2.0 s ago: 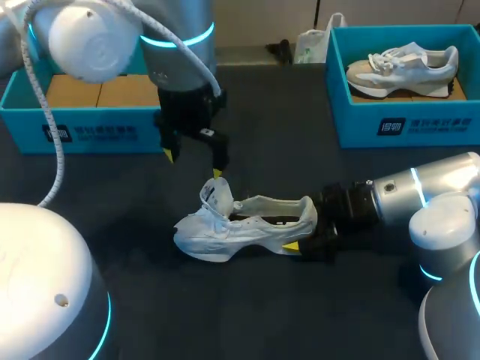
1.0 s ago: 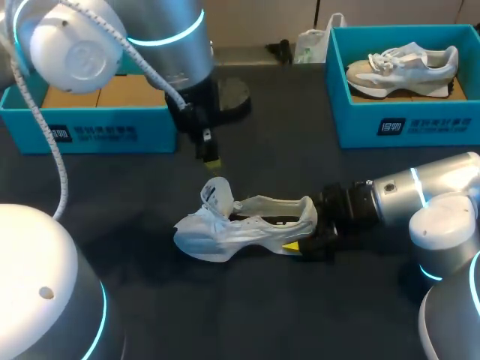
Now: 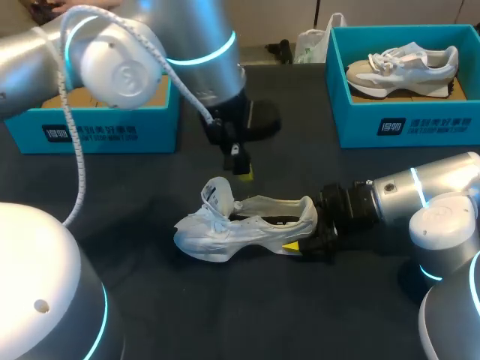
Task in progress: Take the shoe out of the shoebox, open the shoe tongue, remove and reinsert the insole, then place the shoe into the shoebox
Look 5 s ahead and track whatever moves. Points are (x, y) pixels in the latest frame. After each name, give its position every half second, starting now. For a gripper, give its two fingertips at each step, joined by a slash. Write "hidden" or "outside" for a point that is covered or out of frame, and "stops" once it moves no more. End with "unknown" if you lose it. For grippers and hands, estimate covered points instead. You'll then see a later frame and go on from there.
blue and black insole: (251, 227) (251, 227) (251, 227) (251, 227) (251, 228) (252, 230) (252, 228) (252, 225) (251, 223) (255, 217) (259, 211)
robot's left gripper: (248, 179)/(248, 179) (263, 194)/(263, 195) (272, 211)/(272, 212) (267, 223)/(267, 223) (264, 231)/(263, 236) (265, 224)/(261, 245) (261, 229)/(259, 241) (257, 228)/(257, 229) (250, 218)/(250, 219) (250, 208)/(250, 209) (264, 198)/(264, 199)

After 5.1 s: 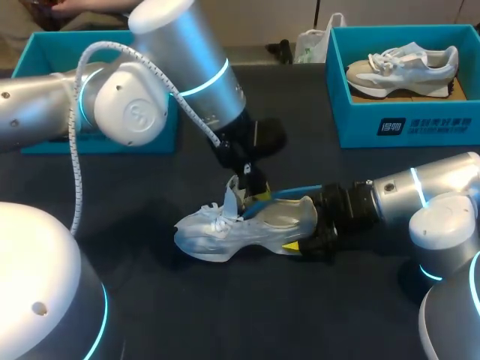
blue and black insole: (260, 209) (262, 210) (263, 210) (263, 210) (267, 208) (275, 194) (290, 162) (304, 125) (300, 106) (294, 104) (293, 105)
robot's left gripper: (267, 198)/(267, 199) (277, 193)/(277, 208) (279, 193)/(279, 211) (288, 194)/(288, 211) (290, 204)/(290, 206) (298, 191)/(298, 193) (313, 155)/(313, 157) (328, 112)/(329, 113) (318, 80)/(318, 80) (313, 81)/(313, 82) (319, 72)/(319, 71)

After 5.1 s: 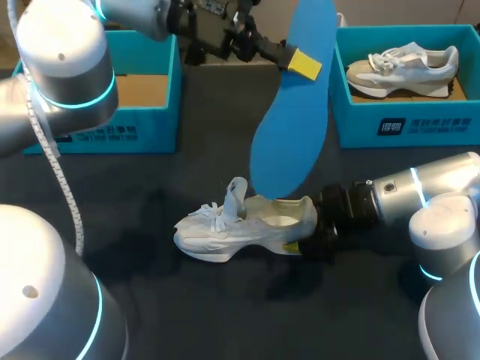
blue and black insole: (293, 105) (289, 100) (288, 119) stops
robot's left gripper: (318, 73)/(318, 72) (316, 66)/(316, 65) (312, 79)/(313, 78) (310, 82)/(311, 81) stops
robot's right gripper: (284, 248)/(281, 218) (284, 248)/(281, 218) (284, 248)/(281, 218) (284, 248)/(281, 218) (284, 248)/(281, 218) (284, 249)/(282, 217) (287, 248)/(287, 216) (294, 238)/(294, 206) (296, 230)/(298, 196) (294, 231)/(298, 195) (294, 228)/(297, 192)

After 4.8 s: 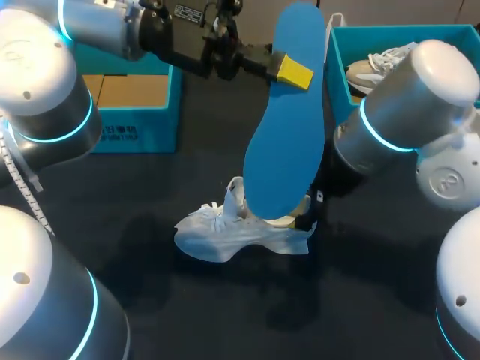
white sneaker: (245, 228) (245, 228) (245, 228) (245, 228) (245, 228) (245, 228) (245, 226) (249, 217) (256, 207) (263, 204) (267, 200)
robot's right gripper: (294, 228)/(297, 192) (293, 226)/(294, 191) (288, 228)/(289, 194) (288, 228)/(290, 193) (282, 215)/(282, 182) (271, 217)/(269, 192) (267, 219)/(266, 207) (269, 214)/(269, 214) (281, 212)/(281, 211) (287, 214)/(288, 214) (287, 211)/(288, 211)

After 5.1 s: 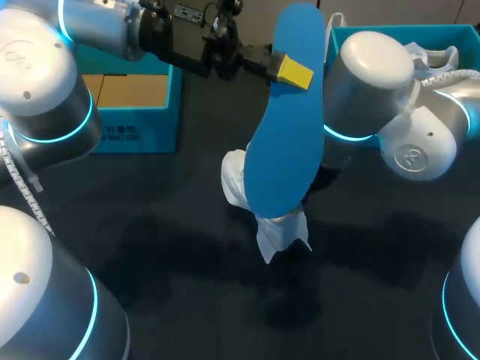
white sneaker: (267, 200) (273, 203) (266, 213) stops
robot's right gripper: (287, 211)/(288, 211) (290, 219)/(291, 219) (285, 228)/(287, 228) (277, 232)/(289, 234) (266, 221)/(303, 227) (278, 210)/(313, 216) (275, 201)/(309, 209) (280, 174)/(309, 189) (291, 153)/(310, 175) (305, 142)/(310, 168) (309, 132)/(312, 160)

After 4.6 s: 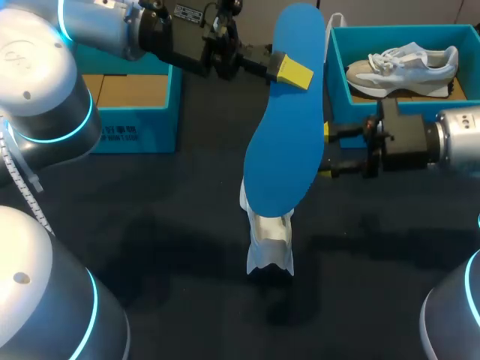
blue and black insole: (286, 121) (286, 121) (277, 111) (279, 106) (274, 116) (266, 130) (257, 143) (254, 151) (250, 158) (249, 154) (259, 155)
robot's left gripper: (310, 82)/(310, 81) (310, 82)/(310, 81) (297, 96)/(297, 96) (295, 110)/(295, 111) (296, 115)/(296, 117) (279, 131)/(279, 134) (268, 150)/(267, 152) (266, 164)/(266, 166) (263, 171)/(263, 173) (259, 165)/(259, 166) (269, 165)/(269, 166)
robot's right gripper: (307, 140)/(310, 167) (309, 132)/(312, 160) (310, 133)/(313, 161) (310, 133)/(313, 161) (311, 133)/(313, 161) (310, 132)/(313, 160) (310, 133)/(313, 160) (310, 130)/(312, 159) (307, 130)/(307, 161) (295, 129)/(295, 161) (279, 125)/(278, 157)

